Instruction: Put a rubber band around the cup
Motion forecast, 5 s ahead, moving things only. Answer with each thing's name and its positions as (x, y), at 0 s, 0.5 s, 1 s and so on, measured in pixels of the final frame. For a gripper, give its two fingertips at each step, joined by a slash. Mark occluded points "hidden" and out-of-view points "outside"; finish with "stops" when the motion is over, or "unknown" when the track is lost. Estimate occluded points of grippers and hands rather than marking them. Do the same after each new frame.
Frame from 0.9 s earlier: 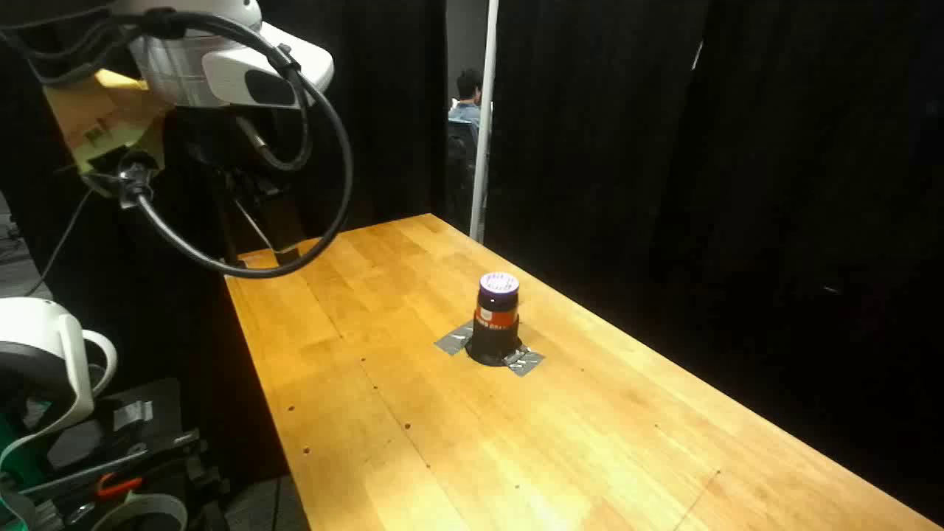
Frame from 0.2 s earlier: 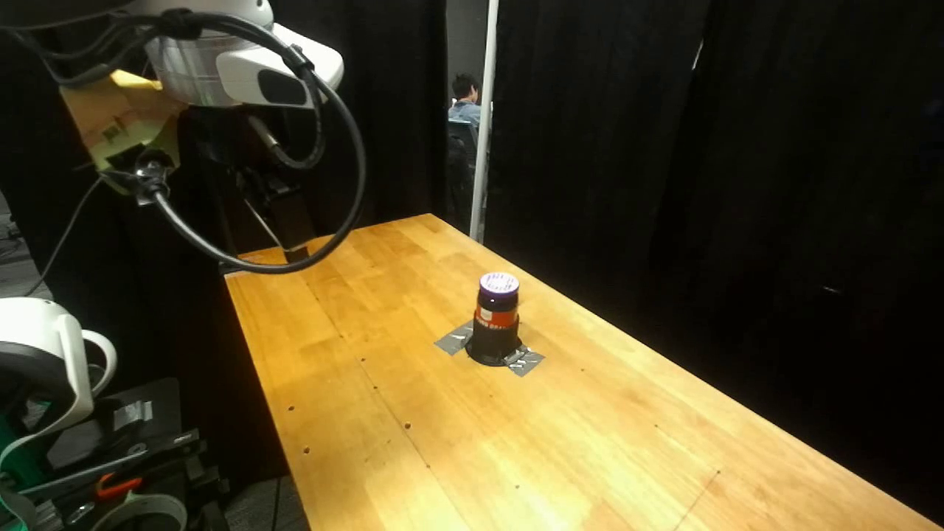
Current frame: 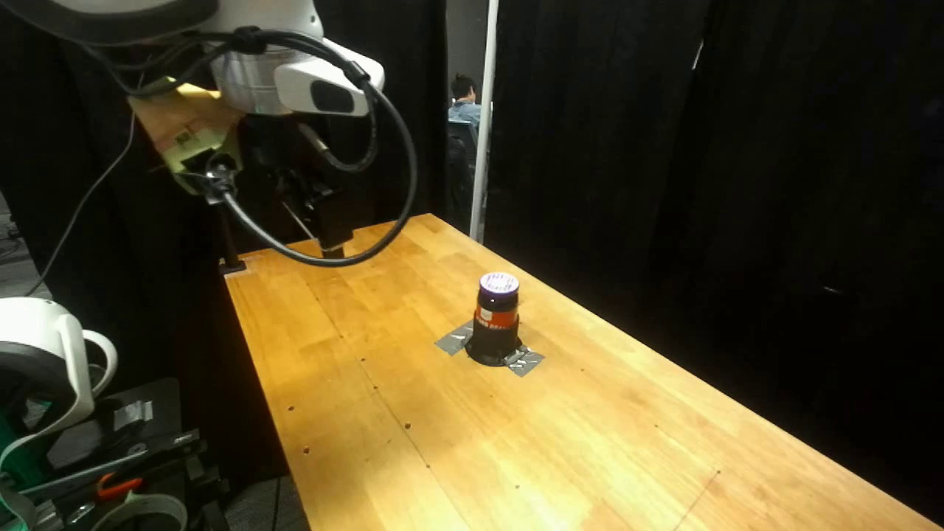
thin rubber band: (310, 226) (414, 249) (497, 265) (504, 271) (512, 277) (511, 287) (506, 290) (487, 296) (481, 300) stops
gripper: (333, 257)/(299, 217) (433, 276)/(398, 246) (517, 284)/(478, 262) (541, 293)/(503, 274) (532, 295)/(494, 275) (527, 313)/(492, 292) (525, 308)/(489, 286) (497, 316)/(460, 295) (488, 319)/(461, 306) (469, 316)/(463, 313) (498, 303)/(489, 298)

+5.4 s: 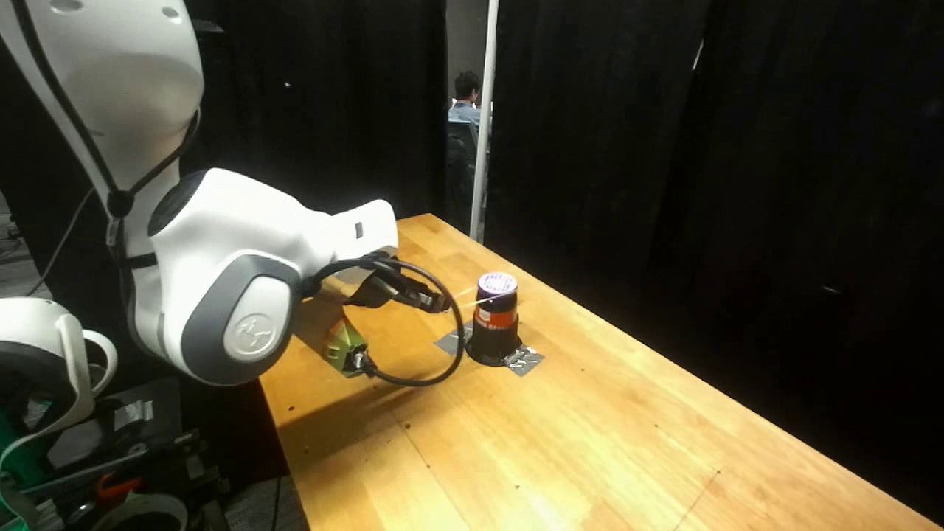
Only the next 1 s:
thin rubber band: (478, 301) (487, 304) (497, 307)
gripper: (445, 304)/(438, 301) (414, 282)/(407, 280) (427, 342)/(420, 339)

